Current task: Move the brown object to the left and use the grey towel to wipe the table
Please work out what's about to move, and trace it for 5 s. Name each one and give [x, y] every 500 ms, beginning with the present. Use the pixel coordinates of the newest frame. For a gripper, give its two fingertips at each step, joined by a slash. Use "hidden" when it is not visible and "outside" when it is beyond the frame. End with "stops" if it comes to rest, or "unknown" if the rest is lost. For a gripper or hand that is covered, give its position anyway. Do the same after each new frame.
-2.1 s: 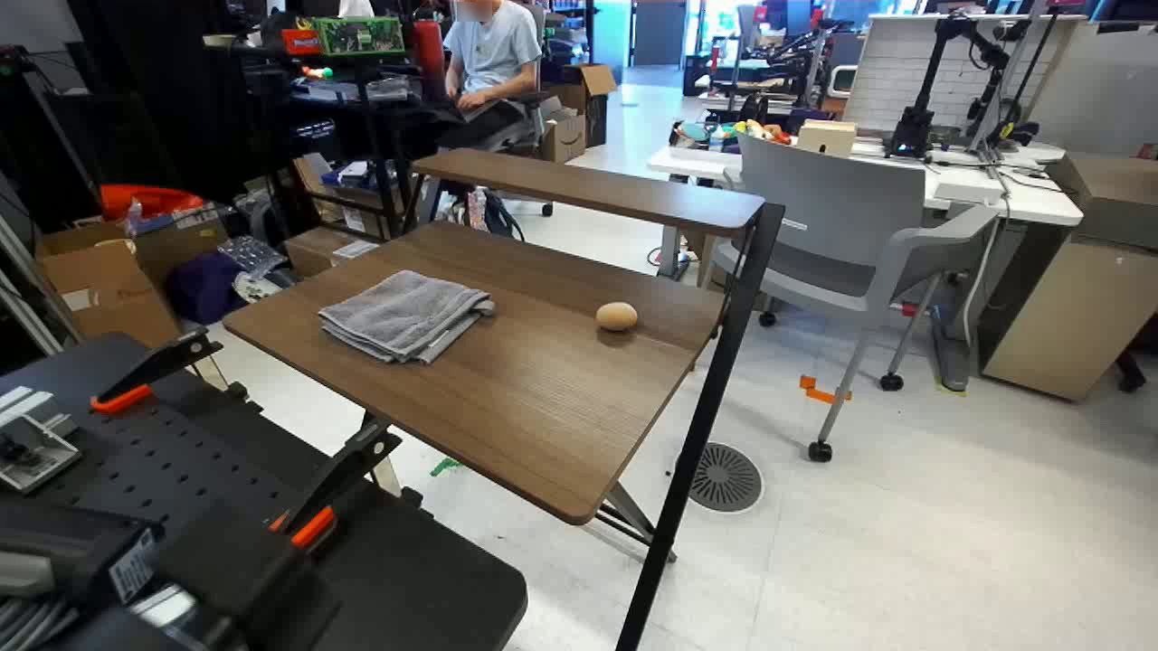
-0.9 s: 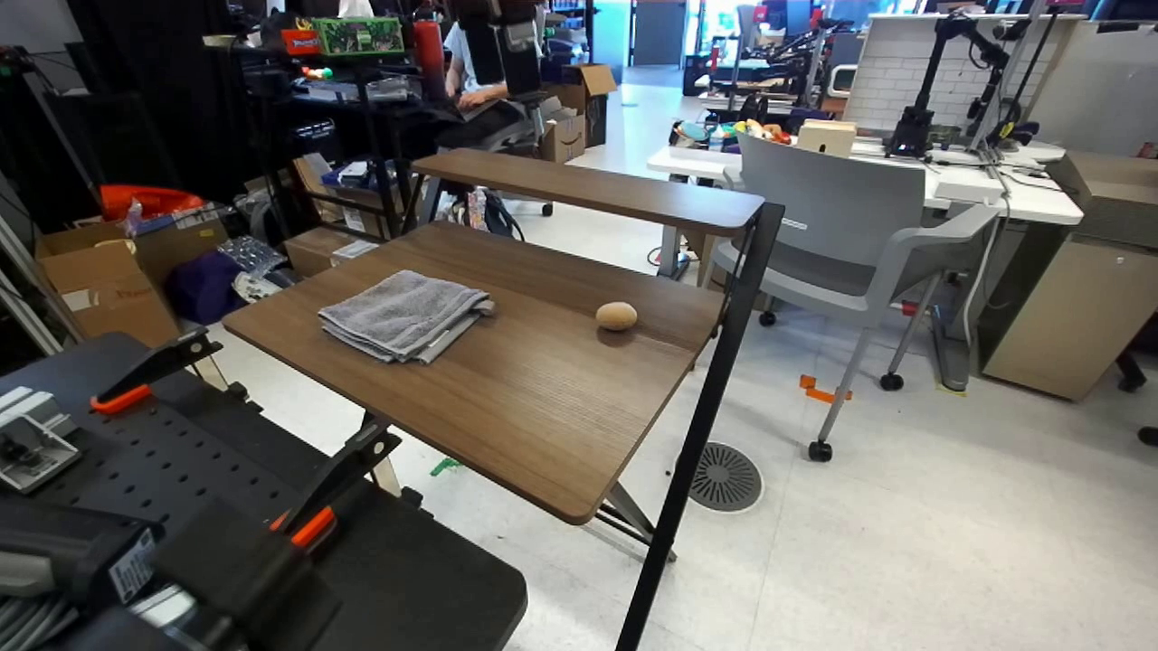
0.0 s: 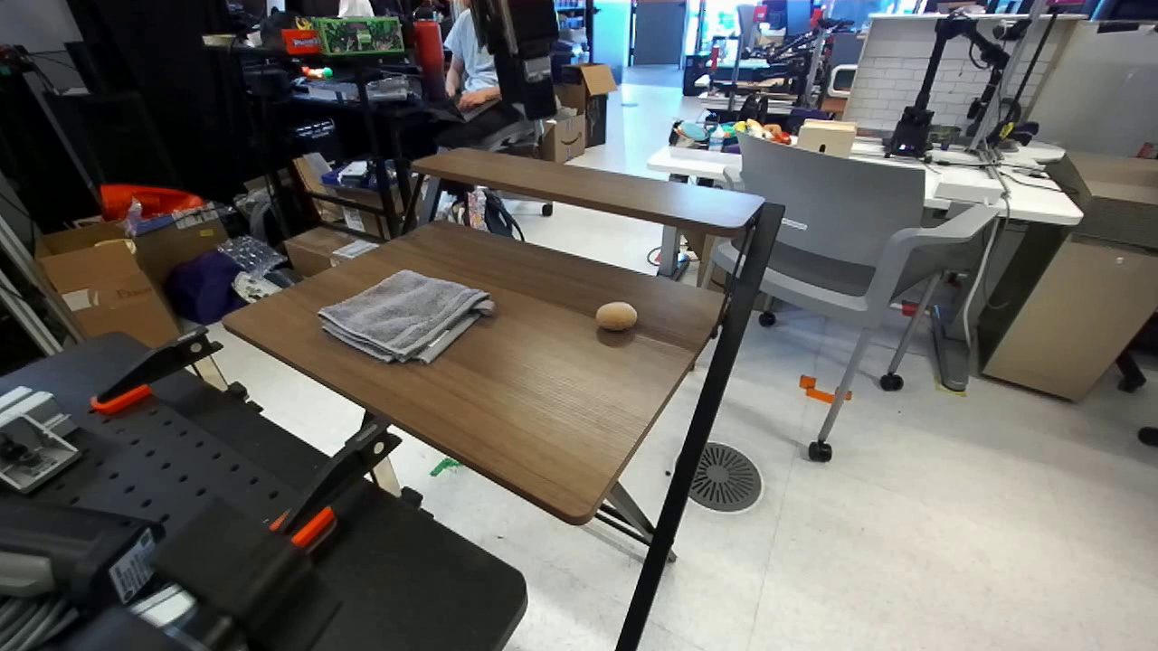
brown potato: [617, 316] [617, 316] [617, 316] [617, 316] [617, 316] [617, 316] [617, 316] [617, 316] [617, 316] [617, 316] [589, 323]
gripper: [544, 115]/[520, 103] [583, 198]/[564, 182] [590, 211]/[571, 196] [580, 204]/[572, 182] [572, 244]/[559, 237] [579, 240]/[563, 234] [597, 264]/[557, 260] [606, 273]/[551, 280] [606, 282]/[559, 272] [630, 289]/[596, 263] [631, 308]/[603, 278]

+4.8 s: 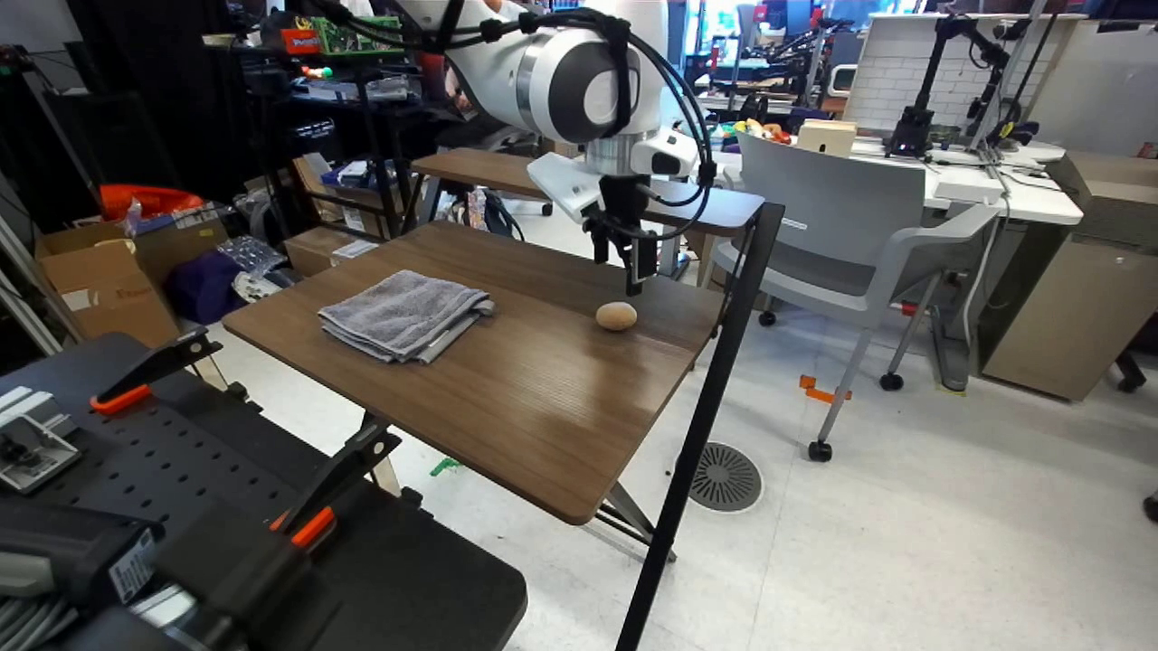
brown potato: [617, 316] [548, 333] [526, 335] [510, 340] [493, 351] [486, 352] [481, 351] [481, 351] [481, 351] [481, 350] [504, 346]
gripper: [633, 294]/[603, 265] [635, 318]/[609, 288] [637, 312]/[611, 287] [590, 321]/[554, 304] [565, 378]/[520, 357] [527, 344]/[476, 321] [512, 331]/[460, 308] [507, 344]/[455, 320] [506, 355]/[456, 330] [498, 380]/[457, 358] [495, 371]/[482, 365]

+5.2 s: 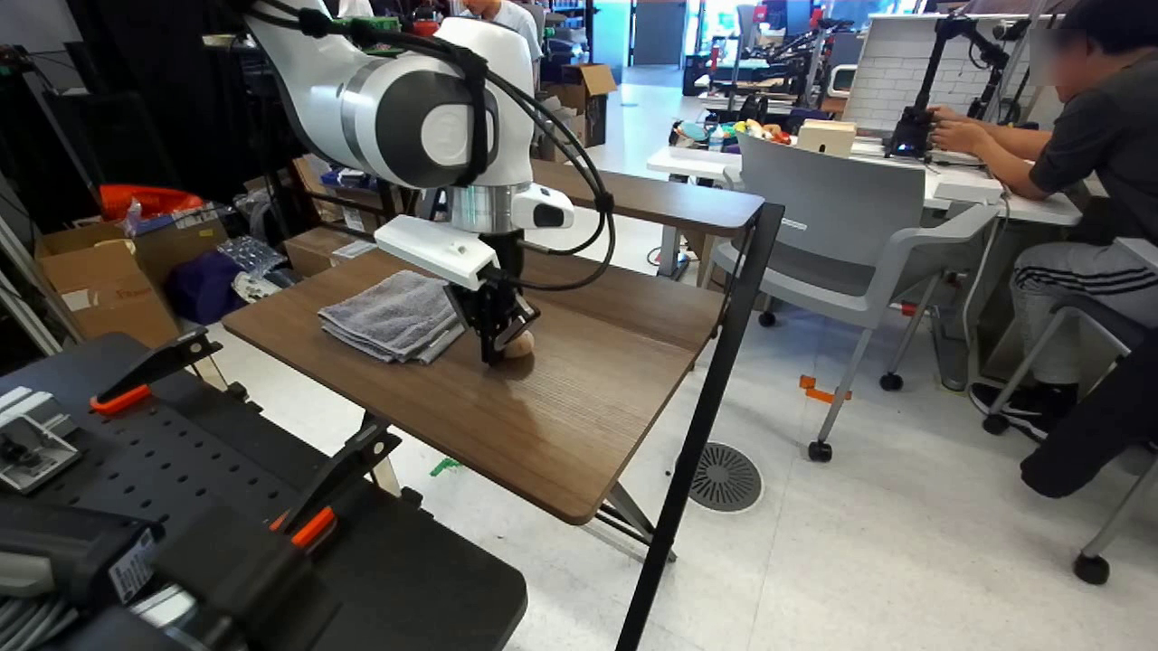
brown potato: [514, 344] [522, 340] [527, 340] [527, 340] [527, 337] [527, 329] [517, 315] [495, 293] [472, 271] [465, 262] [467, 262]
gripper: [496, 362]/[490, 359] [513, 349]/[497, 342] [545, 317]/[502, 297] [558, 324]/[513, 300] [549, 349]/[508, 325] [539, 350]/[523, 341] [524, 303]/[519, 299] [474, 257]/[470, 253] [470, 264]/[466, 259] [473, 271]/[463, 259] [501, 252]/[481, 227]

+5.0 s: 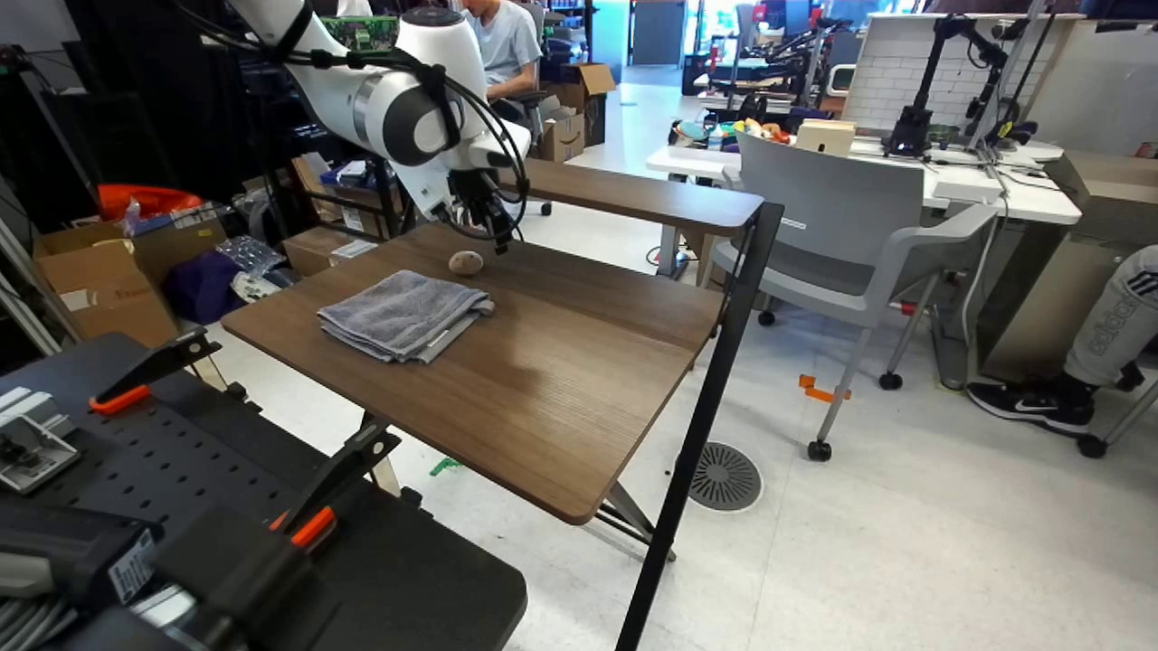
folded grey towel: [405, 315] [405, 315] [405, 315] [399, 315] [384, 315] [376, 303] [375, 293] [408, 311] [509, 358] [547, 370] [584, 348]
gripper: [501, 252]/[481, 227] [494, 249]/[465, 219] [482, 273]/[447, 251] [467, 304]/[429, 286] [429, 321]/[389, 308] [434, 326]/[400, 310] [401, 313]/[377, 289] [453, 326]/[425, 311] [570, 367]/[535, 360] [587, 374]/[551, 365] [607, 358]/[586, 339]

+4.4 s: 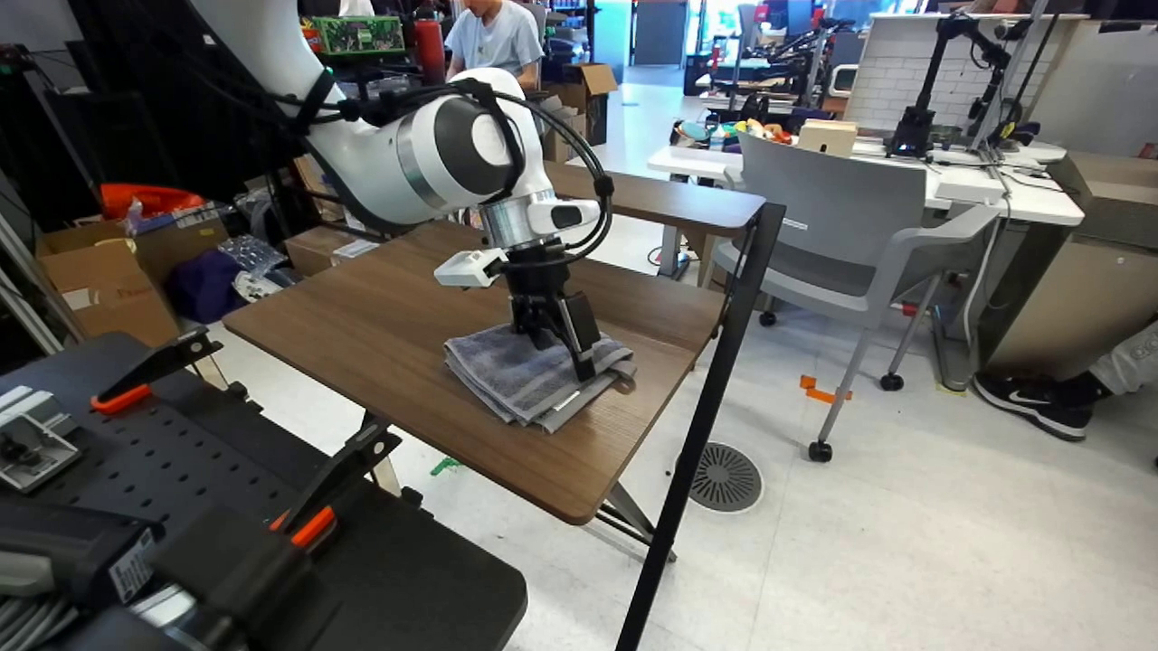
folded grey towel: [539, 374] [576, 353] [614, 331] [633, 323] [615, 343] [579, 372] [500, 416] [440, 432] [434, 402] [410, 356] [404, 350]
gripper: [586, 375]/[551, 367] [597, 360]/[572, 344] [651, 355]/[642, 327] [665, 352]/[651, 325] [663, 357]/[634, 334] [635, 379]/[592, 360] [550, 431]/[497, 413] [508, 441]/[454, 425] [492, 412]/[448, 385] [458, 379]/[424, 346] [444, 351]/[408, 319]

